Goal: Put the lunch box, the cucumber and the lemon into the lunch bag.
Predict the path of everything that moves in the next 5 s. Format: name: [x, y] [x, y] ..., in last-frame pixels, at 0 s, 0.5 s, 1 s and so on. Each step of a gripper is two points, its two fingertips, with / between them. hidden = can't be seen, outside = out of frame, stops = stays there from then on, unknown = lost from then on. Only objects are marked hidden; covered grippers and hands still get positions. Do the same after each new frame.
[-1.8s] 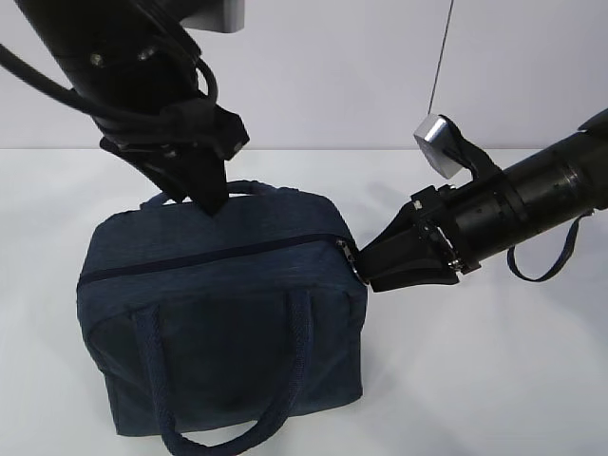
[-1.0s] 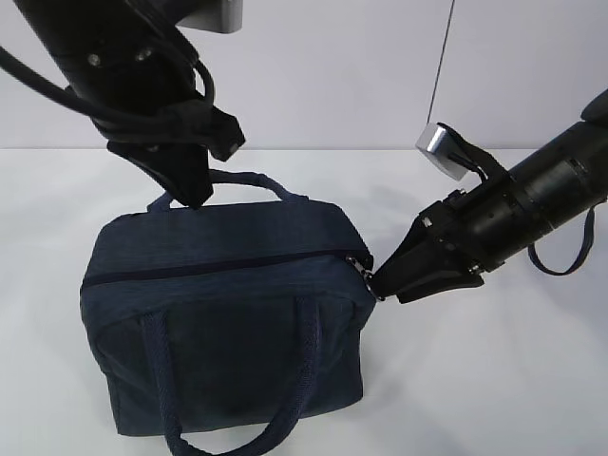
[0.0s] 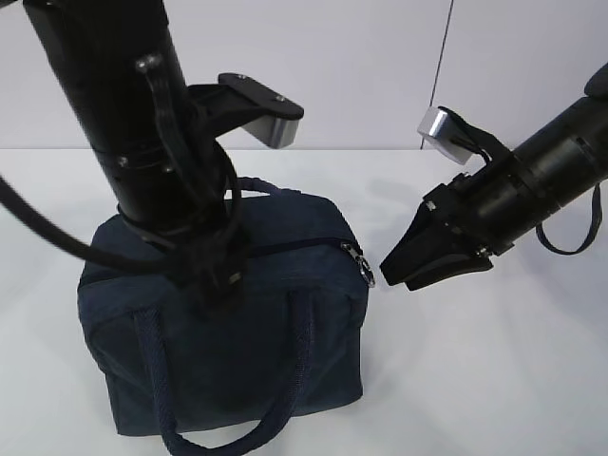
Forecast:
robot's left gripper: [195, 268]/[227, 307] [197, 264]/[225, 308] [195, 278]/[208, 307] [200, 290]/[201, 292] stops
robot's right gripper: [388, 277]/[405, 282] [380, 256]/[397, 265] [369, 250]/[386, 262] [395, 223]/[405, 242] [400, 245]/[409, 265] [384, 254]/[392, 273] [371, 251]/[380, 270] [367, 259]/[376, 277] [367, 259]/[376, 277] [367, 259]/[376, 276] [369, 247]/[378, 265]

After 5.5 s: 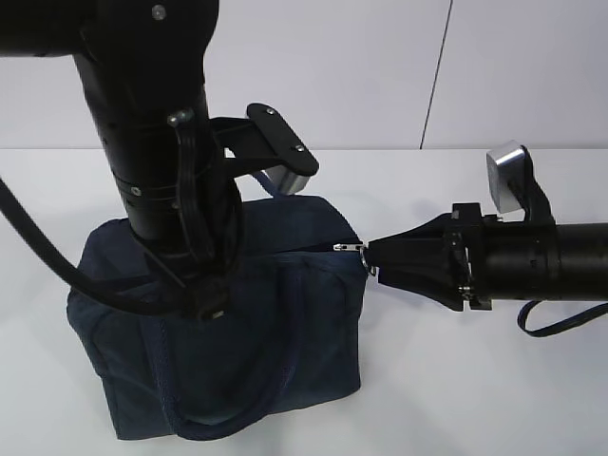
robot's right gripper: [368, 255]/[377, 272] [346, 264]/[356, 280] [344, 257]/[354, 272] [352, 253]/[361, 267] [357, 249]/[366, 264] [355, 259]/[365, 274] [354, 246]/[363, 260] [356, 250]/[361, 257] [358, 253]/[358, 254] [387, 247]/[387, 247] [383, 237]/[394, 264]

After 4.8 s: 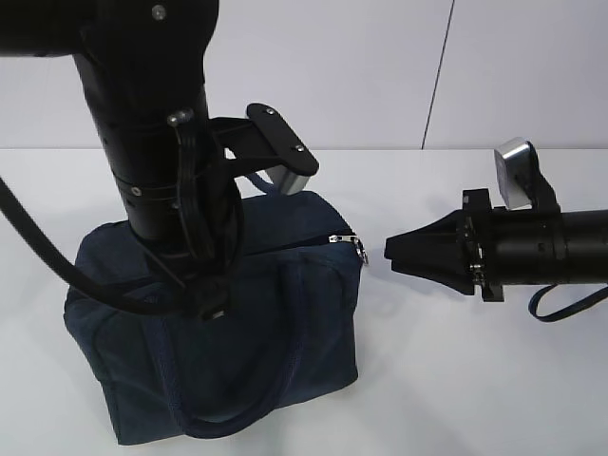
robot's right gripper: [387, 251]/[391, 260] [381, 230]/[394, 262] [354, 226]/[369, 255] [355, 229]/[367, 253] [340, 239]/[352, 262] [341, 238]/[351, 258] [342, 241]/[350, 256] [364, 242]/[372, 256] [372, 264]/[379, 273] [376, 260]/[383, 269] [382, 280]/[396, 288]

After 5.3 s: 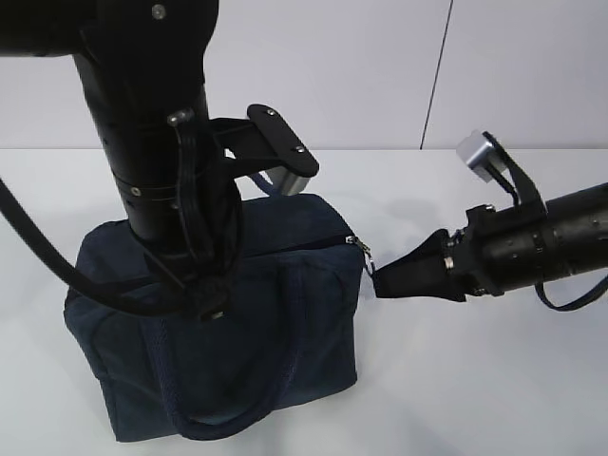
dark blue lunch bag: [216, 313] [216, 313] [216, 313] [216, 313] [217, 312] [222, 308] [220, 310] [220, 310] [220, 309] [227, 307] [231, 308]
robot's left gripper: [201, 291]/[201, 293] [200, 291]/[201, 292] [200, 290]/[200, 291] [200, 290]/[200, 291] [201, 287]/[202, 288] [235, 217]/[249, 237] [264, 239]/[289, 269] [259, 245]/[284, 285] [269, 276]/[274, 285] [267, 260]/[268, 261] [264, 245]/[264, 246]
robot's right gripper: [375, 288]/[392, 285] [366, 268]/[385, 260] [358, 269]/[372, 260] [360, 268]/[368, 261] [364, 263]/[364, 263] [364, 262]/[364, 262] [363, 262]/[363, 262] [363, 262]/[363, 262] [363, 262]/[363, 262] [379, 268]/[379, 268] [385, 309]/[385, 309]

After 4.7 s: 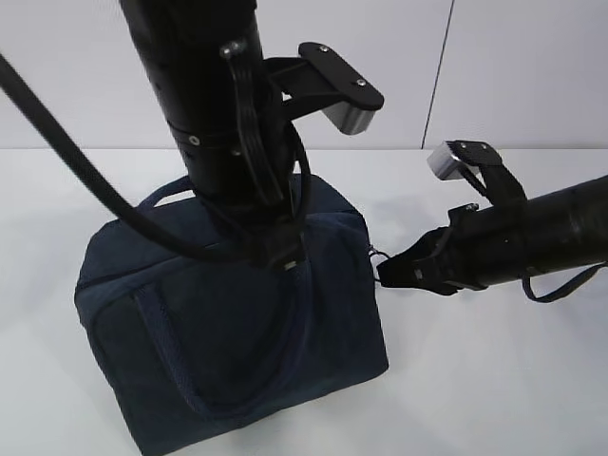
dark blue lunch bag: [233, 306] [230, 309] [227, 310] [226, 313] [234, 322] stops
robot's left gripper: [265, 249]/[265, 250] [262, 247]/[263, 248] [262, 253]/[263, 254] [264, 257]/[266, 260] [276, 215]/[310, 254] [246, 150]/[294, 178] [36, 128]/[78, 155] outside outside stops
robot's right gripper: [385, 277]/[385, 277] [383, 312]/[383, 312] [381, 301]/[383, 300] [379, 295]/[400, 284] [437, 291]/[463, 277] [504, 304]/[534, 287] [596, 363]/outside outside outside stops

